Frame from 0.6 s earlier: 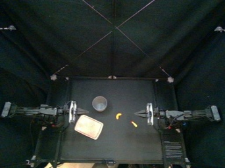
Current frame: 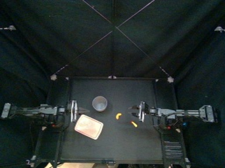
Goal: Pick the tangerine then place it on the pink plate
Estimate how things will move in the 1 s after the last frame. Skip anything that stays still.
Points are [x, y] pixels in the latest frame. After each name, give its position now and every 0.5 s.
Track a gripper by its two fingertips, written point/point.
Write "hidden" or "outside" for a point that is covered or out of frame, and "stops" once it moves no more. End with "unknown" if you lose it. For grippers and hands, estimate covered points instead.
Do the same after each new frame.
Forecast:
right gripper: [128, 108]/[128, 113] [123, 109]/[122, 116] [116, 112]/[117, 120]

